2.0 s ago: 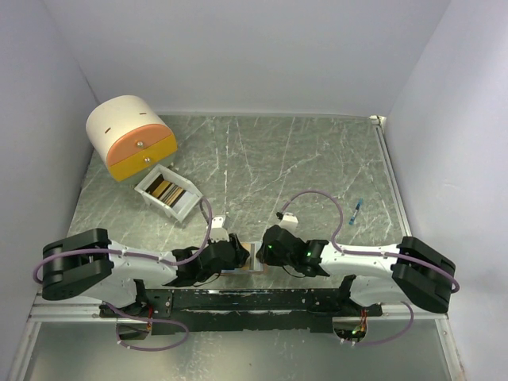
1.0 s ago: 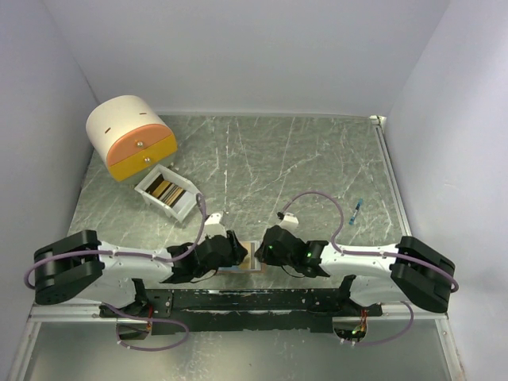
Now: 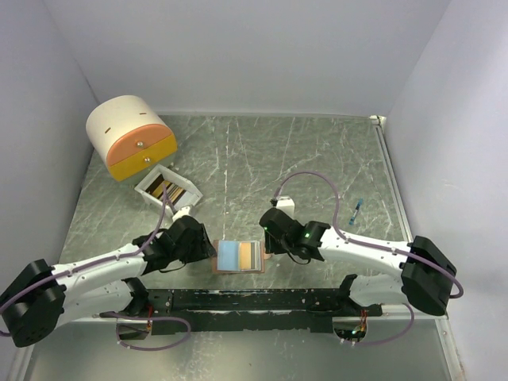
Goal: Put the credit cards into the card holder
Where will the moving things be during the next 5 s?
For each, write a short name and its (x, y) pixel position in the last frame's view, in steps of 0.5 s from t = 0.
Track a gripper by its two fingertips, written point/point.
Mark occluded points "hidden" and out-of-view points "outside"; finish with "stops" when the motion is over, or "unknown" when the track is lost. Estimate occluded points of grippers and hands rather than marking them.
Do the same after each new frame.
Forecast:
robot's left gripper: (201, 254)/(215, 250) (215, 251)/(226, 249) (221, 250)/(224, 249) (224, 249)/(224, 249) (225, 251)/(225, 251) (225, 251)/(225, 251) (224, 251)/(225, 251) (222, 255)/(229, 253) (228, 251)/(233, 250) (225, 249)/(226, 249) (224, 250)/(231, 249)
robot's right gripper: (266, 245)/(276, 244) (264, 251)/(273, 250) (265, 253)/(271, 252) (259, 245)/(276, 245) (244, 250)/(266, 249) (246, 253)/(265, 251) (245, 252)/(265, 251) (245, 249)/(264, 248) (252, 253)/(266, 252) (254, 252)/(267, 251) (258, 243)/(272, 243)

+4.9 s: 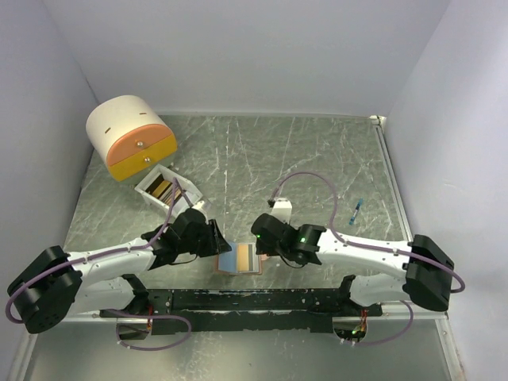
brown leather card holder: (240, 259) (248, 258) (249, 257) stops
robot's left gripper: (223, 250)/(231, 248) (235, 246)/(241, 245) (243, 248)/(245, 248) (247, 248)/(248, 248) (249, 254)/(251, 254) (249, 251)/(251, 251) (243, 253)/(245, 253) (246, 256)/(247, 256) stops
robot's right gripper: (258, 244)/(271, 244) (266, 249)/(277, 249) (267, 243)/(277, 243) (266, 247)/(275, 247) (265, 246)/(272, 247) (267, 245)/(273, 246) (267, 245)/(272, 246) (267, 248)/(273, 249) (263, 248)/(268, 249) (273, 246)/(277, 247) (265, 250)/(269, 251)

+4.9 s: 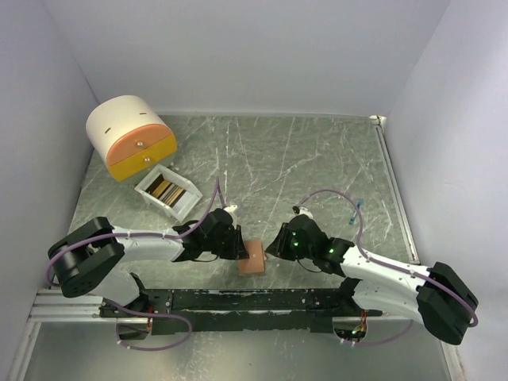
robot's right gripper: (267, 250)/(271, 251) (260, 254)/(264, 255) (256, 254)/(259, 254) (261, 251)/(268, 252) (260, 249)/(270, 250) (264, 252)/(268, 252) (264, 251)/(265, 251) (259, 251)/(260, 251) (256, 253)/(257, 253) stops

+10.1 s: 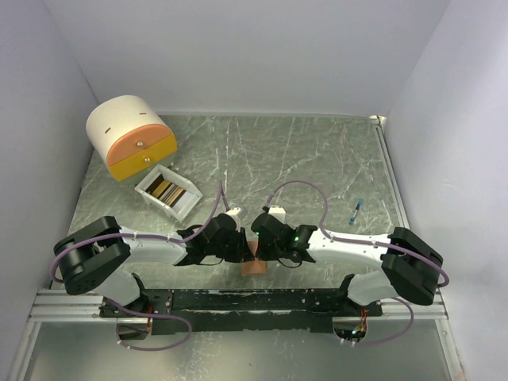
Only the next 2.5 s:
robot's left gripper: (252, 258)/(254, 259) (246, 259)/(248, 259) (226, 243)/(236, 243) (199, 198)/(223, 200) (179, 209)/(202, 212) (184, 215)/(208, 218)
robot's right gripper: (256, 256)/(258, 256) (254, 256)/(256, 256) (256, 247)/(259, 247) (248, 205)/(276, 205) (267, 201)/(296, 204) (262, 206)/(291, 208)

